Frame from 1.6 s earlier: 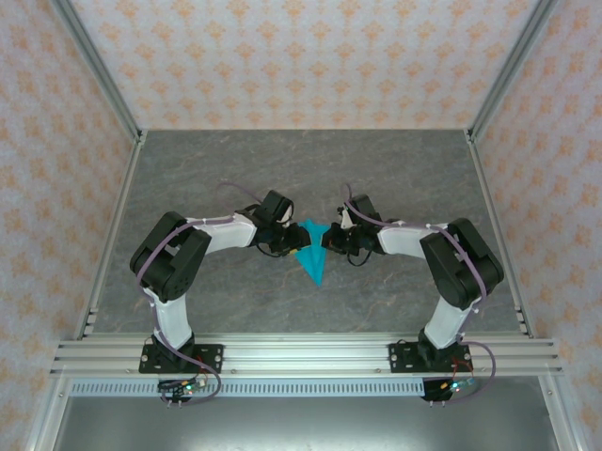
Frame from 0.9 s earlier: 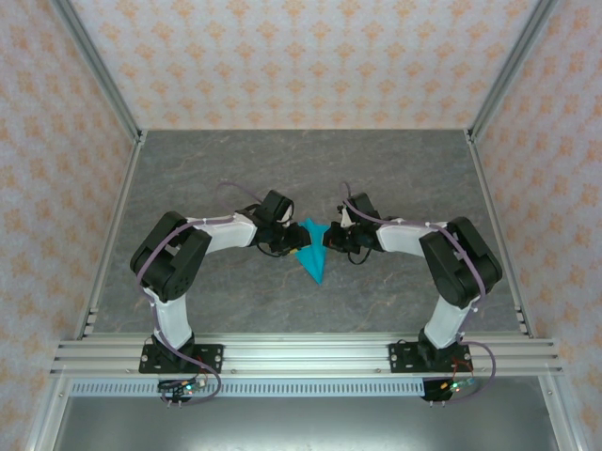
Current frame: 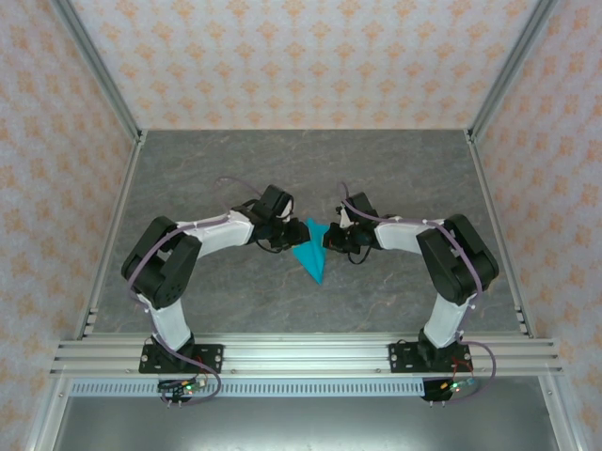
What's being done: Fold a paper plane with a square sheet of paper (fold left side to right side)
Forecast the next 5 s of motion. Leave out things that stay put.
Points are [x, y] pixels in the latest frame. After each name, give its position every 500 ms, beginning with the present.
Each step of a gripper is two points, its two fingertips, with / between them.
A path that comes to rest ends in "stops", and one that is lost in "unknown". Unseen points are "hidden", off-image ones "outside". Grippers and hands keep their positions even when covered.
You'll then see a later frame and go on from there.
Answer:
robot's left gripper: [303, 242]/[308, 240] [316, 238]/[318, 237] [316, 242]/[318, 241] stops
robot's right gripper: [325, 245]/[326, 245] [325, 245]/[326, 245] [325, 245]/[326, 245] [325, 245]/[326, 245] [326, 238]/[332, 239] [309, 257]/[314, 258] [308, 264]/[312, 265] [312, 270]/[317, 271] stops

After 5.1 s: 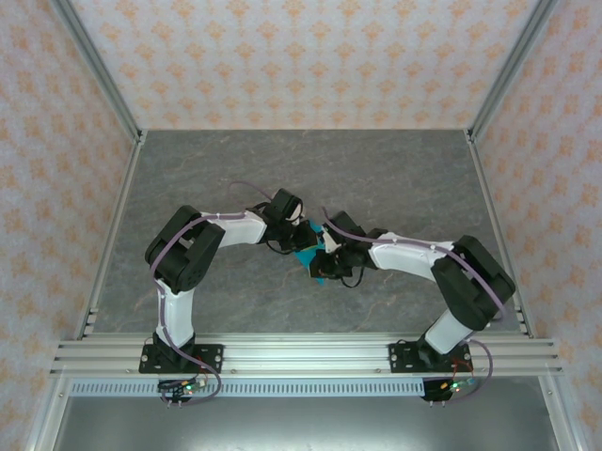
robot's left gripper: [313, 245]/[316, 244] [313, 245]/[315, 244] [313, 245]/[315, 244] [314, 247]/[316, 246] [314, 247]/[317, 247] [314, 247]/[317, 247] [312, 239]/[315, 238] [321, 254]/[322, 254] [321, 260]/[321, 260] [319, 258]/[319, 258] [314, 242]/[314, 241]
robot's right gripper: [312, 275]/[315, 275] [317, 278]/[320, 279] [316, 280]/[319, 280] [319, 285]/[322, 285] [324, 283]/[325, 284] [321, 275]/[321, 275] stops

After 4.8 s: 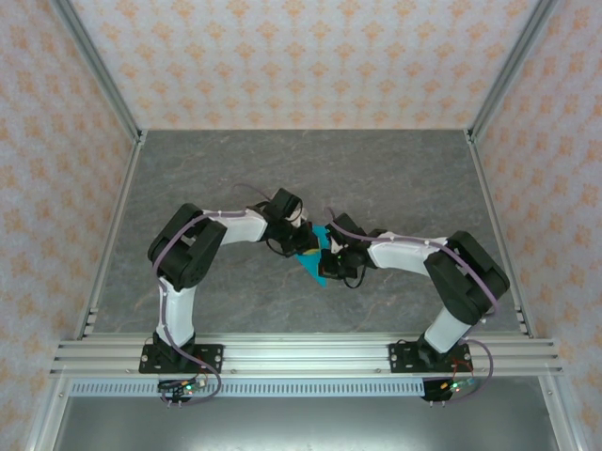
robot's left gripper: [317, 249]/[317, 249] [311, 233]/[312, 233] [289, 206]/[290, 205] [316, 230]/[316, 230] [313, 237]/[313, 236] stops
robot's right gripper: [323, 276]/[324, 276] [323, 275]/[323, 275] [323, 275]/[323, 275] [323, 275]/[323, 275] [328, 275]/[328, 275] [317, 253]/[317, 253] [315, 255]/[315, 255] [317, 263]/[317, 263] [324, 277]/[324, 277] [317, 267]/[317, 267] [313, 256]/[313, 256]

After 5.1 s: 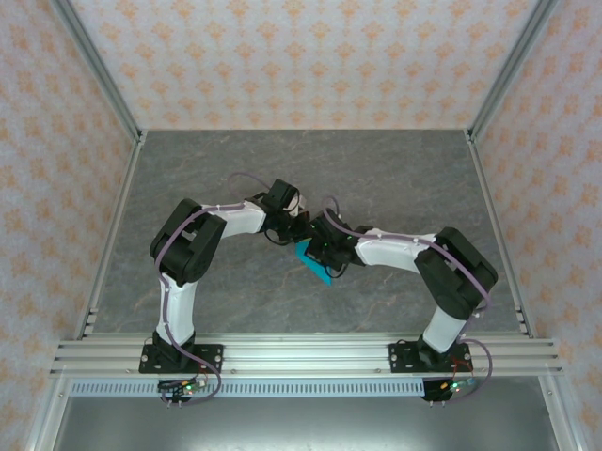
folded blue paper: [316, 250] [316, 250] [316, 250] [317, 250] [317, 250] [317, 249] [319, 251] [319, 249] [309, 203] [314, 194] [325, 199]
robot's left gripper: [313, 237]/[313, 237] [313, 237]/[313, 237] [313, 237]/[313, 237] [313, 237]/[313, 237] [306, 224]/[312, 222] [295, 235]/[302, 231] [308, 235]/[315, 230] [317, 230]/[318, 229] [306, 178]/[306, 178] [309, 167]/[309, 167] [322, 171]/[322, 171]
robot's right gripper: [313, 255]/[314, 255] [317, 258]/[317, 259] [320, 268]/[320, 268] [330, 281]/[330, 281] [339, 272]/[347, 275] [340, 240]/[359, 246] [341, 241]/[360, 246] [344, 238]/[365, 247] [344, 221]/[355, 230] [331, 212]/[336, 218] [329, 206]/[330, 209]

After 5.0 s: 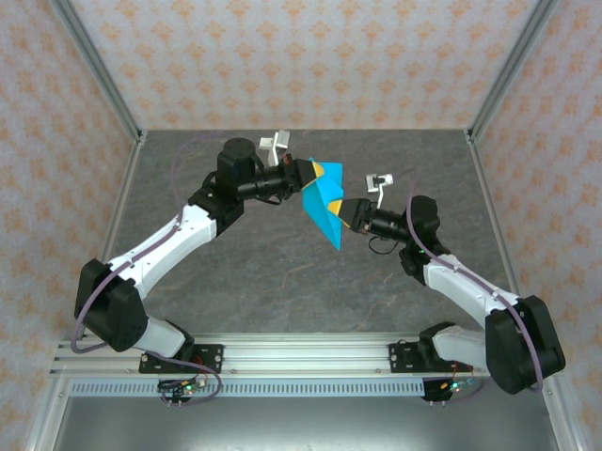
folded blue paper: [325, 199] [326, 203] [341, 229] [330, 233] [324, 239] [325, 243] [325, 243] [325, 242] [325, 236] stops
robot's left gripper: [322, 171]/[322, 171] [297, 180]/[307, 173] [237, 199]/[257, 195] [211, 202]/[237, 195] [212, 207]/[239, 201] [266, 224]/[287, 217] [300, 235]/[317, 227] [317, 228]/[320, 226] [321, 216]/[321, 216] [318, 216]/[318, 217] [320, 221]/[320, 221]
robot's right gripper: [329, 206]/[330, 209] [334, 212]/[334, 212] [343, 223]/[344, 223] [330, 235]/[330, 235] [316, 255]/[326, 246] [335, 231]/[364, 230] [350, 231]/[373, 242] [353, 228]/[375, 239] [345, 227]/[362, 231] [340, 224]/[348, 224] [340, 227]/[343, 227]

